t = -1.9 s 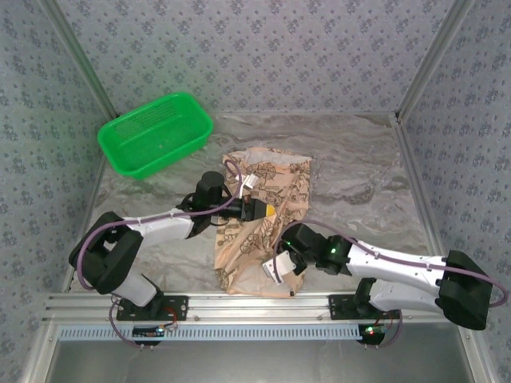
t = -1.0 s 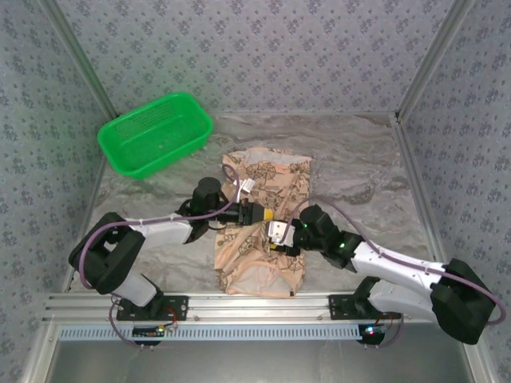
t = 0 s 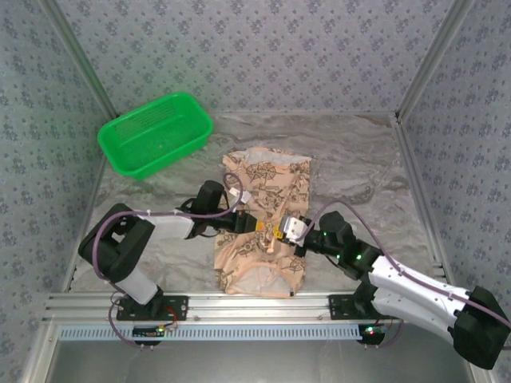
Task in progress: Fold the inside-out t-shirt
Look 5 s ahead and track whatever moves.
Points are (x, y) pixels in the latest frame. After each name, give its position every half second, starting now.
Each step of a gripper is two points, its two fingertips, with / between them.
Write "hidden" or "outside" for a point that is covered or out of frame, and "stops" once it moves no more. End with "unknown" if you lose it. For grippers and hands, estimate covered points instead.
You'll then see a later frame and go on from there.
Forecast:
robot's left gripper: (259, 227)/(261, 227) (245, 229)/(251, 231) (254, 233)/(262, 235) (263, 249)/(263, 249) (268, 241)/(268, 241) (271, 240)/(272, 241) (257, 223)/(262, 229) (248, 210)/(258, 213) (261, 241)/(266, 244) (258, 245)/(264, 253) (241, 232)/(249, 235)
robot's right gripper: (274, 231)/(274, 231) (267, 232)/(268, 231) (275, 229)/(275, 229) (298, 212)/(299, 211) (279, 241)/(281, 230) (280, 231)/(281, 231) (267, 200)/(269, 195) (295, 187)/(325, 180) (278, 212)/(296, 209) (268, 223)/(282, 219) (259, 221)/(270, 216)

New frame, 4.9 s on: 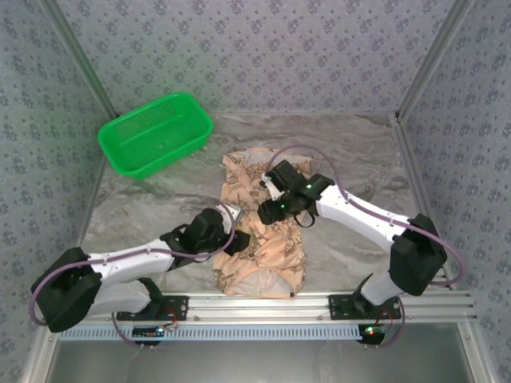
robot's left gripper: (242, 232)/(250, 236) (233, 229)/(241, 230) (231, 231)/(240, 231) (244, 227)/(254, 227) (251, 233)/(261, 232) (252, 238)/(252, 238) (250, 241)/(250, 241) (250, 240)/(250, 240) (250, 242)/(250, 242) (250, 238)/(250, 238) (250, 230)/(250, 230)
robot's right gripper: (264, 217)/(276, 211) (256, 231)/(266, 226) (263, 223)/(266, 222) (281, 208)/(292, 206) (276, 209)/(290, 208) (263, 213)/(279, 211) (256, 228)/(267, 227) (276, 217)/(277, 217) (255, 232)/(270, 229) (277, 217)/(277, 217) (281, 203)/(281, 203)

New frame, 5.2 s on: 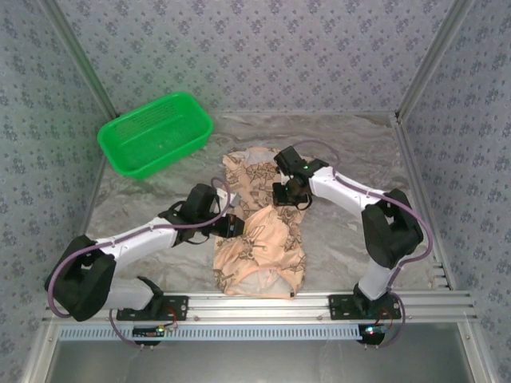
peach printed t-shirt: (263, 223) (263, 223) (262, 223) (262, 222) (262, 222) (262, 221) (259, 219) (255, 217) (252, 215) (246, 216) (246, 217)
robot's left gripper: (245, 228)/(246, 228) (235, 224)/(246, 225) (229, 232)/(244, 236) (249, 225)/(249, 225) (243, 194)/(243, 194) (237, 183)/(237, 183) (229, 164)/(229, 164) (205, 154)/(205, 154) (174, 184)/(174, 184) (164, 197)/(164, 197) (170, 188)/(170, 188)
robot's right gripper: (278, 202)/(282, 202) (292, 205)/(304, 204) (299, 217)/(312, 217) (296, 222)/(309, 221) (270, 271)/(285, 259) (267, 278)/(280, 267) (270, 261)/(271, 259) (267, 252)/(267, 252) (240, 268)/(240, 268) (227, 260)/(235, 249) (274, 267)/(289, 262)

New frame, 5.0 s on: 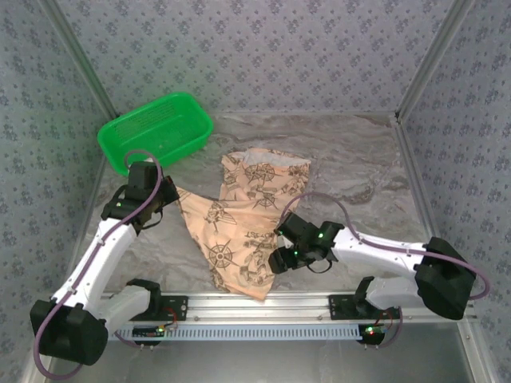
peach printed t-shirt: (246, 217) (251, 219) (251, 219) (251, 216) (266, 197) (308, 183) (286, 215) (275, 220) (271, 211) (253, 194) (247, 192)
robot's left gripper: (170, 188)/(170, 188) (196, 192)/(196, 192) (209, 213)/(209, 213) (203, 211)/(203, 211) (201, 145)/(201, 145) (203, 150)/(203, 150) (219, 173)/(219, 173) (211, 168)/(211, 168) (198, 147)/(198, 147) (201, 119)/(201, 119) (202, 132)/(202, 132)
robot's right gripper: (274, 267)/(289, 262) (274, 169)/(290, 171) (246, 163)/(262, 163) (266, 169)/(266, 169) (338, 117)/(339, 117) (394, 160)/(394, 161) (353, 210)/(368, 225) (343, 246)/(354, 258) (361, 207)/(361, 207) (312, 231)/(327, 237) (255, 253)/(268, 243)

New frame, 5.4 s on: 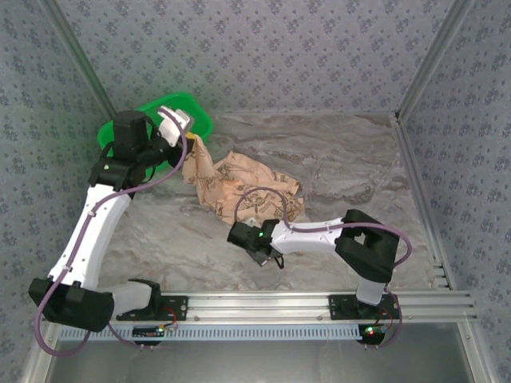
peach printed t-shirt: (242, 191) (261, 189) (266, 171) (266, 166) (261, 197) (271, 224) (281, 232) (284, 231) (284, 220) (284, 212) (284, 212)
robot's left gripper: (193, 137)/(193, 137) (174, 121)/(174, 121) (157, 102)/(157, 102) (177, 101)/(177, 101) (139, 118)/(139, 118) (197, 90)/(197, 90) (223, 120)/(229, 123) (247, 192)/(256, 195) (244, 172)/(245, 172) (247, 159)/(255, 164) (251, 238)/(259, 244)
robot's right gripper: (267, 246)/(267, 246) (366, 167)/(366, 167) (405, 147)/(405, 147) (387, 138)/(387, 138) (422, 173)/(422, 173) (383, 159)/(383, 159) (351, 153)/(362, 161) (346, 222)/(360, 232) (347, 214)/(347, 215) (344, 210)/(359, 220) (329, 243)/(336, 248)

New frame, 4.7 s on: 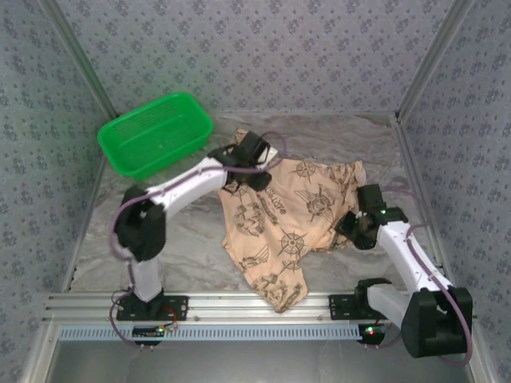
peach printed t-shirt: (284, 212) (284, 211) (283, 210) (284, 209) (285, 207) (287, 204) (289, 201) (289, 201) (289, 203) (285, 201) (279, 193)
robot's left gripper: (255, 175)/(264, 181) (272, 269)/(277, 280) (287, 283)/(286, 295) (270, 255)/(270, 255) (262, 253)/(265, 264) (286, 286)/(287, 302) (273, 261)/(273, 261) (250, 223)/(250, 223) (238, 213)/(238, 213) (229, 206)/(229, 206) (203, 162)/(203, 162)
robot's right gripper: (339, 230)/(349, 238) (332, 244)/(334, 245) (340, 231)/(340, 231) (348, 225)/(349, 225) (357, 214)/(373, 225) (356, 198)/(370, 208) (352, 200)/(367, 210) (352, 185)/(367, 192) (344, 184)/(359, 187) (347, 187)/(349, 187) (363, 139)/(363, 139)

